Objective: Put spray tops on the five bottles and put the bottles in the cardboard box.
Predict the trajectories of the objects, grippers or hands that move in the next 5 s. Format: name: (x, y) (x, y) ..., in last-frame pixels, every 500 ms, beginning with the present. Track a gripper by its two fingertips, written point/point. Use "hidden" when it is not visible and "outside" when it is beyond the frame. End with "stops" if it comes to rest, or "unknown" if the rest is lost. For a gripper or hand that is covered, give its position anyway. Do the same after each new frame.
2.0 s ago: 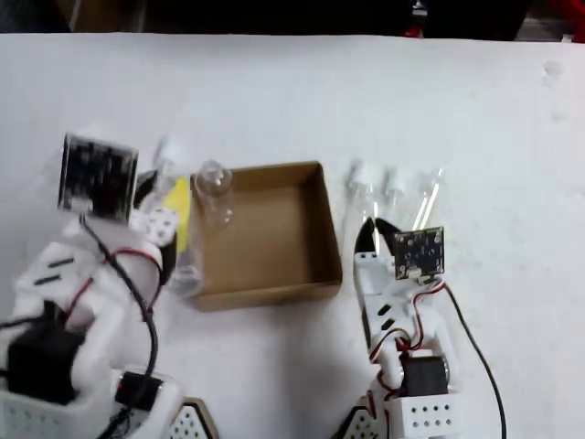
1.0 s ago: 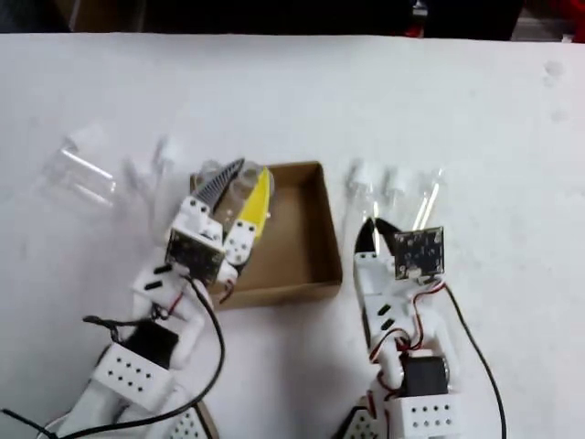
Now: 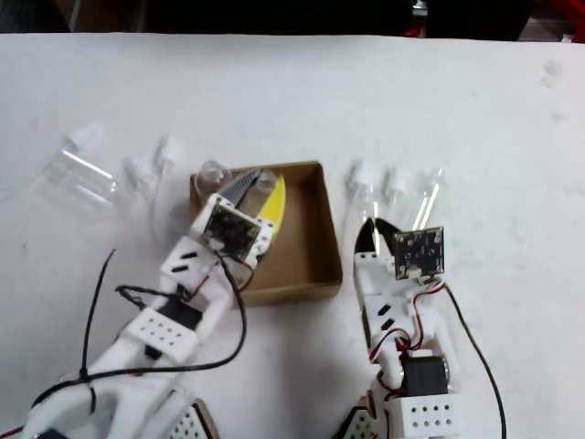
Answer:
left gripper: (261, 167)/(282, 176) (263, 170)/(284, 179) (264, 168)/(285, 176) (266, 169)/(286, 179) (265, 170)/(285, 181) (262, 172)/(282, 182) (259, 173)/(279, 182) (252, 178)/(274, 189) (250, 176)/(273, 184) (253, 160)/(274, 168) (254, 161)/(274, 168)

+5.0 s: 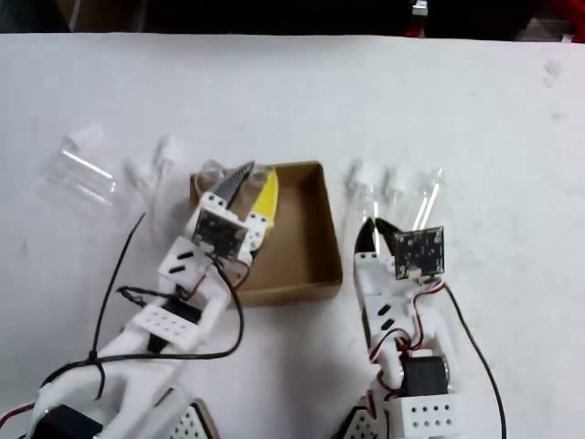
clear plastic bottle: (252, 206) (252, 210) (254, 215) (257, 221) (262, 226) stops
left gripper: (254, 161)/(274, 168) (252, 166)/(273, 173) (251, 170)/(274, 179) (252, 173)/(279, 184) (239, 171)/(270, 180) (191, 178)/(225, 188) (48, 202)/(85, 207) (48, 204)/(77, 219) (53, 226)/(84, 237) (64, 223)/(101, 231) (74, 201)/(113, 205)

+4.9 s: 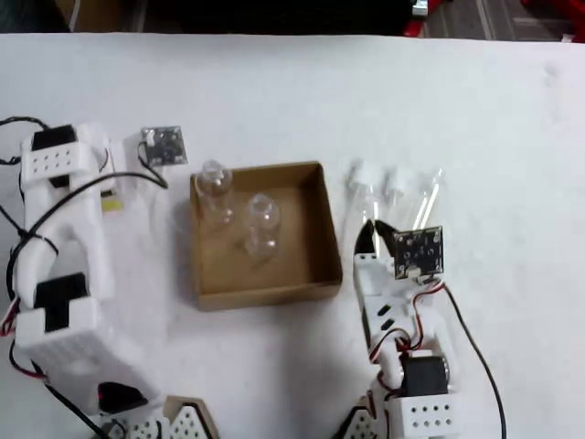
clear plastic bottle: hidden hidden hidden hidden hidden hidden hidden hidden hidden (146, 239) (167, 235)
left gripper: (73, 201)/(112, 206) (79, 198)/(117, 203) (86, 205)/(124, 209) (84, 192)/(122, 188) (76, 209)/(112, 202) (78, 211)/(112, 207) (84, 207)/(107, 200) (102, 163)/(125, 155) (138, 164)/(162, 162) (158, 167)/(182, 170) (158, 169)/(178, 172)

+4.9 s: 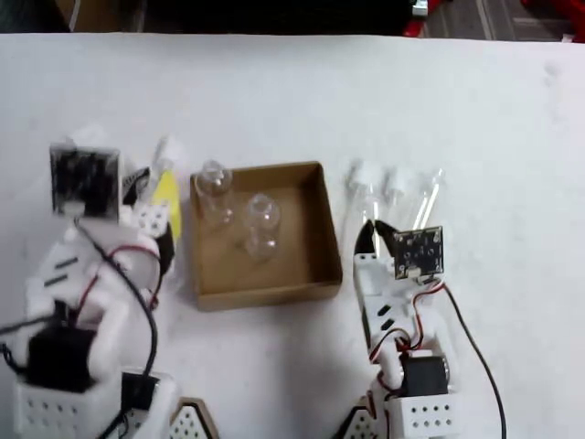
clear plastic bottle: (159, 236) (201, 232) (212, 241) (212, 246) (213, 251) (213, 256) (212, 260) (211, 264) stops
left gripper: (149, 167)/(169, 170) (196, 175)/(214, 179) (216, 187)/(232, 191) (217, 195)/(236, 201) (218, 204)/(239, 210) (219, 212)/(242, 219) (209, 214)/(234, 221) (198, 216)/(226, 222) (162, 215)/(192, 218) (99, 210)/(130, 204) (79, 187)/(109, 181)

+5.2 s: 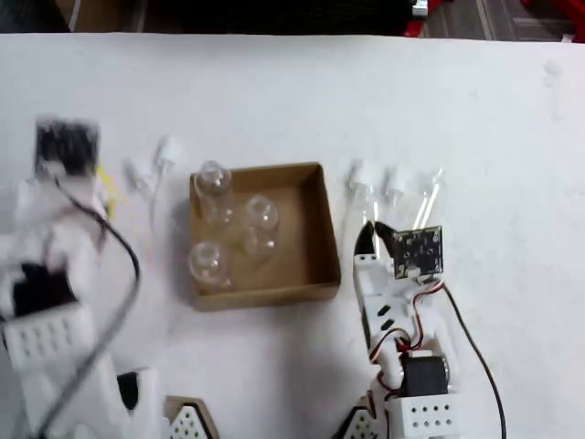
left gripper: (69, 172)/(99, 166) (69, 163)/(95, 157) (69, 155)/(91, 148) (69, 146)/(88, 140) (116, 145)/(133, 140) (47, 129)/(63, 125) (55, 154)/(70, 150) (114, 192)/(126, 189) (129, 203)/(138, 202) (130, 202)/(136, 202) (136, 200)/(142, 200)
right gripper: (369, 221)/(376, 221) (369, 221)/(376, 221) (369, 221)/(376, 221) (369, 221)/(376, 221) (366, 223)/(372, 223) (366, 223)/(371, 223) (366, 223)/(371, 223) (366, 223)/(371, 223) (366, 220)/(371, 221) (369, 219)/(375, 219) (381, 205)/(387, 206)

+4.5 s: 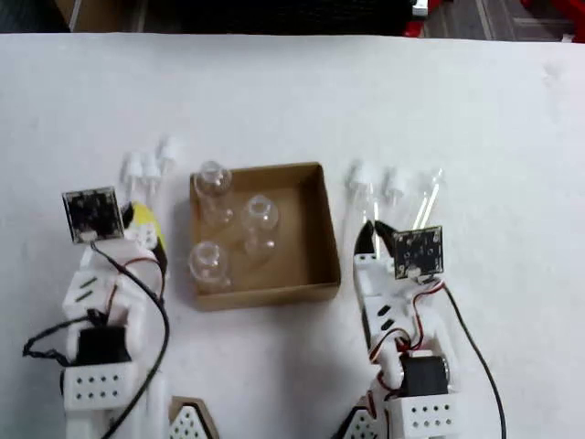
left gripper: (130, 202)/(136, 202) (136, 200)/(142, 200) (141, 197)/(147, 198) (143, 197)/(148, 198) (143, 197)/(148, 198) (143, 197)/(148, 198) (143, 197)/(149, 198) (147, 196)/(152, 198) (154, 196)/(160, 198) (153, 196)/(159, 198) (133, 199)/(139, 200)
right gripper: (369, 219)/(375, 219) (381, 205)/(387, 206) (393, 191)/(399, 192) (422, 161)/(428, 162) (455, 127)/(462, 128) (455, 133)/(467, 135) (446, 149)/(464, 152) (437, 160)/(459, 164) (428, 162)/(451, 166) (423, 168)/(444, 172) (428, 161)/(446, 165)

